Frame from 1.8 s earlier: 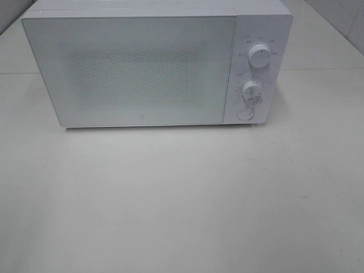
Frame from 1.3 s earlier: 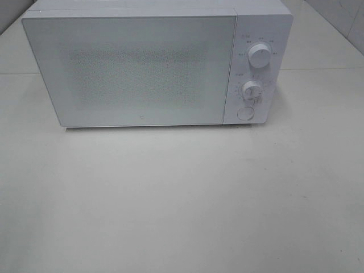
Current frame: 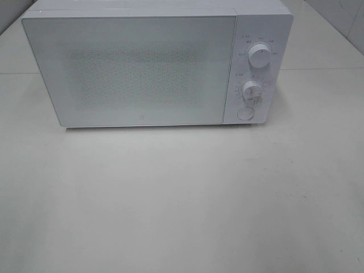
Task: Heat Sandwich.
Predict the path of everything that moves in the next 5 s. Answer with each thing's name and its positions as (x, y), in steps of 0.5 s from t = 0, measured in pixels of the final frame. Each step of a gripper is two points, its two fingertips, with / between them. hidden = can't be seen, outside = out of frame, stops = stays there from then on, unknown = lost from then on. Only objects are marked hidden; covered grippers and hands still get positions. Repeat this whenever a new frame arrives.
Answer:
black robot gripper: outside outside outside (326, 78)/(335, 78) (275, 104)/(284, 104) (253, 118)/(260, 118) (257, 111)/(262, 114) (262, 105)/(264, 111) (264, 112)/(265, 119) (265, 125)/(265, 131) (263, 132)/(264, 138)

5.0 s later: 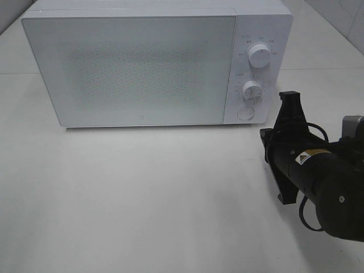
white microwave door: (135, 72) (135, 72) (135, 72) (135, 72) (135, 72) (134, 77) (120, 99) (99, 120) (90, 125) (83, 129) (83, 129)
black robot gripper: (263, 132)/(264, 138) (248, 125)/(249, 129) (245, 115)/(245, 119) (245, 113)/(245, 117) (245, 111)/(245, 115) (244, 110)/(244, 114) (243, 110)/(243, 114) (244, 110)/(244, 114) (244, 110)/(244, 114) (244, 110)/(244, 114) (245, 114)/(245, 118)

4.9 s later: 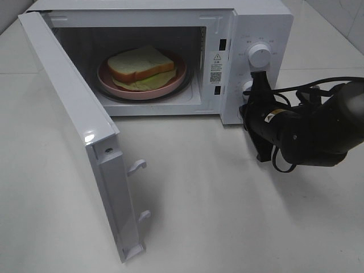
black robot gripper: (244, 109)/(244, 113) (247, 127)/(248, 132) (249, 146)/(251, 150) (253, 160)/(256, 165) (262, 150)/(267, 154) (271, 150)/(276, 154) (275, 157)/(278, 162) (282, 168)/(285, 173) (278, 155)/(280, 160) (251, 128)/(253, 132) (220, 118)/(223, 123)

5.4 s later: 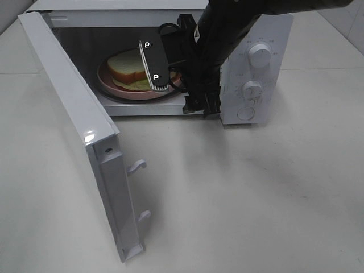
pink plate: (142, 76) (142, 76) (142, 76) (142, 76) (143, 76) (152, 73) (150, 75) (145, 79) (149, 84) (155, 91) (169, 104)
sandwich: (142, 68) (142, 68) (142, 68) (142, 68) (143, 68) (153, 67) (150, 68) (146, 72) (149, 77) (155, 84) (169, 96)
black robot gripper: (184, 106)/(186, 111) (166, 105)/(167, 111) (154, 101)/(156, 109) (153, 95)/(154, 106) (151, 88)/(152, 102) (154, 89)/(154, 96) (154, 90)/(155, 98) (154, 95)/(155, 103) (168, 100)/(170, 107) (183, 107)/(184, 114) (204, 117)/(205, 125)

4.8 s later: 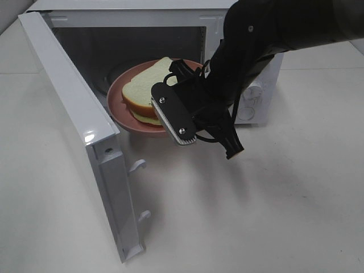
pink plate: (160, 98) (183, 111) (213, 127) (252, 144) (291, 153) (335, 155) hidden hidden hidden (363, 117) hidden
sandwich: (160, 91) (182, 103) (210, 117) (249, 133) (291, 142) (336, 143) (360, 140) hidden hidden hidden hidden
black robot gripper: (192, 113)/(193, 120) (222, 124)/(223, 131) (260, 138)/(261, 147) (306, 155)/(307, 164) (348, 166)/(348, 175) outside outside outside outside (363, 133)/(363, 140) outside

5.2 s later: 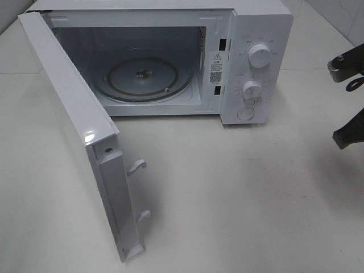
black robot gripper: outside outside outside (354, 157)/(350, 164) (348, 163)/(342, 169) (353, 156)/(334, 166) (361, 153)/(342, 167) (363, 139)/(358, 152) outside outside outside

